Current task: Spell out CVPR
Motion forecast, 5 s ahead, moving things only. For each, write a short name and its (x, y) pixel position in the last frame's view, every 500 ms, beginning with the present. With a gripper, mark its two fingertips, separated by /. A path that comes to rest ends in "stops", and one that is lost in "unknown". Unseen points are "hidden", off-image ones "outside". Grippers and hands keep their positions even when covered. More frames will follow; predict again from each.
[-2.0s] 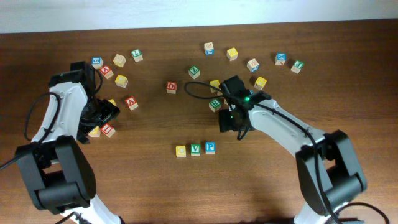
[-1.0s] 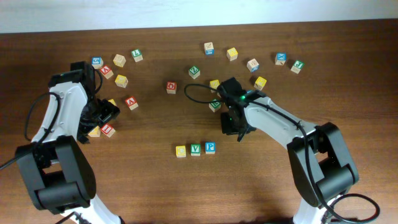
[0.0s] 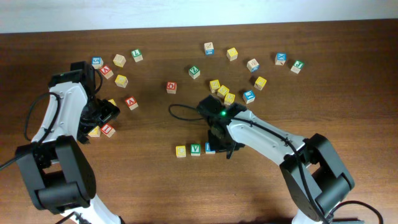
robot's left gripper: (89, 142)/(112, 122) (89, 142)/(112, 122) (89, 142)/(112, 122) (89, 142)/(112, 122) (89, 142)/(112, 122) (89, 142)/(112, 122) (89, 142)/(112, 122) (89, 142)/(112, 122) (89, 142)/(112, 122) (114, 138)/(131, 124) (136, 133)/(136, 133)
robot's right gripper: (222, 147)/(229, 146) (219, 148)/(225, 147) (218, 149)/(227, 148) (216, 148)/(230, 146) (243, 128)/(254, 128) (284, 124)/(309, 131) (274, 129)/(301, 142) (263, 141)/(282, 148) (255, 142)/(266, 146) (255, 141)/(255, 141) (254, 138)/(254, 138)

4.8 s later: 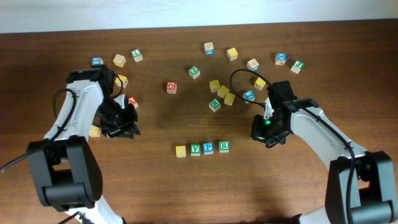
green R block: (224, 147) (224, 147) (224, 147) (224, 147) (222, 147) (217, 148) (214, 148) stops
robot's left gripper: (136, 136)/(137, 135) (147, 140)/(147, 140) (149, 150)/(149, 150) (164, 153)/(164, 153) (169, 154)/(169, 154) (176, 154)/(176, 154) (178, 154)/(178, 154) (176, 153)/(176, 153) (179, 153)/(179, 153) (166, 158)/(166, 158) (172, 165)/(172, 165)
robot's right gripper: (254, 138)/(254, 138) (254, 137)/(254, 137) (243, 137)/(244, 137) (235, 141)/(235, 141) (229, 145)/(229, 145) (224, 145)/(224, 146) (219, 145)/(219, 145) (219, 146)/(219, 146) (219, 146)/(220, 146) (222, 146)/(222, 146) (230, 143)/(232, 144)

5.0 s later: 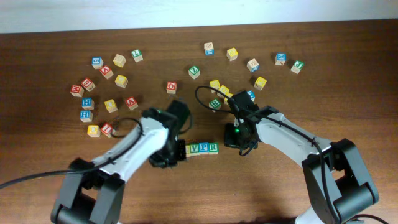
robot's left gripper: (172, 165)/(172, 165) (186, 165)/(186, 165) (186, 161)/(186, 161) (180, 163)/(180, 163) (174, 155)/(174, 155) (178, 151)/(178, 151) (175, 152)/(175, 152) (161, 148)/(163, 147) (143, 153)/(175, 145) stops
robot's right gripper: (230, 143)/(232, 144) (230, 143)/(232, 144) (230, 143)/(232, 144) (231, 144)/(232, 145) (225, 145)/(227, 145) (219, 146)/(220, 146) (220, 146)/(221, 146) (239, 145)/(239, 145) (235, 172)/(269, 172) (235, 154)/(267, 155) (275, 147)/(305, 143)

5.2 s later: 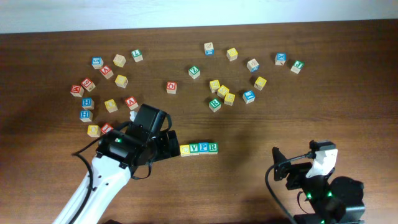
robot's left gripper: (143, 153)/(175, 145) (143, 153)/(175, 145) (143, 153)/(175, 145) (143, 153)/(175, 145) (143, 153)/(175, 145) (135, 149)/(165, 140) (108, 152)/(139, 148) (107, 158)/(142, 163) (107, 139)/(142, 145) (89, 146)/(123, 140) (90, 146)/(124, 141)
robot's right gripper: (275, 149)/(305, 144) (271, 144)/(302, 136) (273, 138)/(305, 132) (278, 136)/(310, 133) stops

